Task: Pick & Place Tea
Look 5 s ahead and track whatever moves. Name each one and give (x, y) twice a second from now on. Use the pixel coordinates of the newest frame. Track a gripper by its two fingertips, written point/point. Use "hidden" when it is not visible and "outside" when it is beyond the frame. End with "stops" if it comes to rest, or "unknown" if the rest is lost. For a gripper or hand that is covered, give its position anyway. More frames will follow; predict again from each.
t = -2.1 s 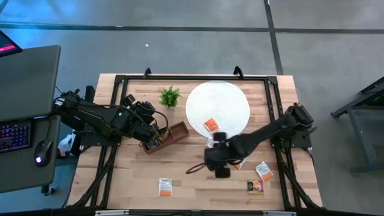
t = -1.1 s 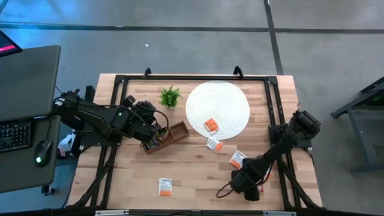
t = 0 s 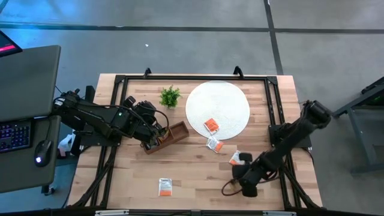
yellow and red tea packet: hidden (195, 154) (175, 130) (168, 134) stops
white and orange tea packet: (211, 125) (211, 125) hidden (211, 125) (211, 125) (211, 125) (211, 125) (211, 125) (209, 126) (203, 124) (187, 132)
robot's right gripper: (240, 179)/(240, 179) (201, 150)/(201, 150) (177, 132)/(177, 132) (171, 130)/(171, 130) (170, 131)/(170, 128) (184, 128)/(184, 122) (212, 132)/(212, 125) (215, 133)/(215, 126) (214, 133)/(214, 128) (208, 130)/(208, 129) (188, 133)/(188, 133)

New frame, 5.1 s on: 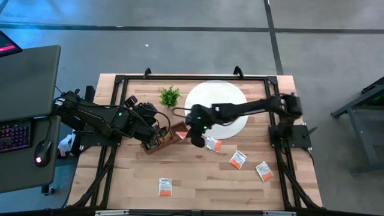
white and orange tea packet: (184, 134) hidden hidden (179, 122) stops
robot's right gripper: (187, 136)/(187, 136) (184, 130)/(184, 130) (184, 124)/(184, 122) (178, 120)/(178, 115) (209, 139)/(209, 133) (213, 146)/(210, 140) (212, 148)/(207, 143) (209, 147)/(208, 146) (189, 137)/(189, 137) (177, 118)/(177, 118) (176, 118)/(178, 116)

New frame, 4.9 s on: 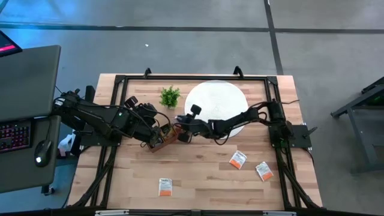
white and orange tea packet: (238, 160) (238, 160) (238, 160) hidden hidden (238, 160) (238, 160) (236, 162) hidden hidden (199, 134)
robot's right gripper: (177, 118)/(178, 117) (175, 127)/(176, 122) (180, 131)/(180, 126) (234, 149)/(236, 144) (239, 154)/(241, 150) (253, 147)/(256, 143) (242, 152)/(245, 149) (241, 155)/(243, 152) (238, 159)/(240, 155) (241, 155)/(242, 154) (204, 134)/(204, 133)

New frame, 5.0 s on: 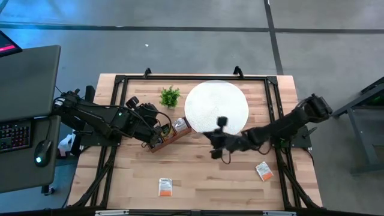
white and orange tea packet: (199, 134) (179, 123) (183, 126) stops
white and orange tea packet: (166, 187) (166, 187) (166, 187) (166, 187) (166, 187) (166, 187) (166, 187) (174, 169) (186, 138) (187, 129) (186, 130)
robot's left gripper: (153, 108)/(157, 113) (153, 108)/(157, 113) (153, 107)/(157, 113) (154, 106)/(157, 112) (162, 132)/(164, 139) (167, 176)/(166, 182) (167, 179)/(166, 185) (172, 166)/(173, 167) (187, 127)/(187, 127) (184, 123)/(184, 123) (182, 126)/(182, 126)
robot's right gripper: (204, 134)/(204, 133) (183, 124)/(183, 124) (185, 123)/(185, 122) (185, 127)/(183, 123) (194, 135)/(193, 130) (203, 152)/(202, 147) (203, 151)/(202, 146) (203, 148)/(202, 143) (219, 132)/(220, 127) (220, 135)/(221, 130) (219, 136)/(221, 131)

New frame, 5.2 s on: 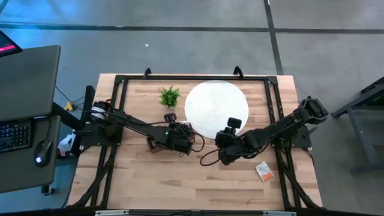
white and orange tea packet: (264, 172) (264, 172) (264, 172) (264, 172) hidden hidden hidden hidden (185, 128) stops
robot's left gripper: (181, 124)/(181, 125) (181, 127)/(181, 128) (182, 127)/(183, 133) (172, 114)/(174, 122) (156, 111)/(161, 119) (156, 108)/(161, 115) (155, 107)/(161, 114) (156, 102)/(162, 109) stops
robot's right gripper: (219, 136)/(220, 131) (216, 137)/(217, 132) (214, 139)/(215, 134) (226, 151)/(226, 148) (256, 169)/(256, 162) (261, 172)/(260, 165) (255, 168)/(255, 168) (205, 133)/(205, 133) (185, 129)/(185, 128) (186, 132)/(186, 131) (186, 136)/(185, 131)

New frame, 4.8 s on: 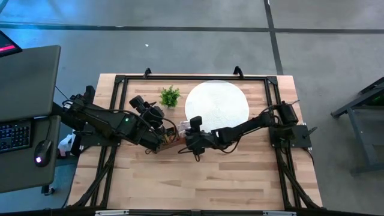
robot's left gripper: (156, 102)/(162, 110) (156, 103)/(162, 110) (156, 103)/(162, 110) (156, 103)/(162, 110) (156, 103)/(161, 110) (156, 103)/(161, 111) (143, 112)/(146, 117) (140, 118)/(140, 118) (145, 127)/(145, 127) (149, 119)/(149, 120) (150, 116)/(151, 116)
robot's right gripper: (186, 133)/(186, 131) (185, 129)/(185, 123) (185, 126)/(184, 120) (185, 125)/(185, 120) (186, 124)/(185, 123) (187, 127)/(187, 127) (222, 126)/(221, 126) (244, 128)/(244, 127) (242, 126)/(242, 126) (242, 126)/(242, 126) (241, 123)/(241, 123)

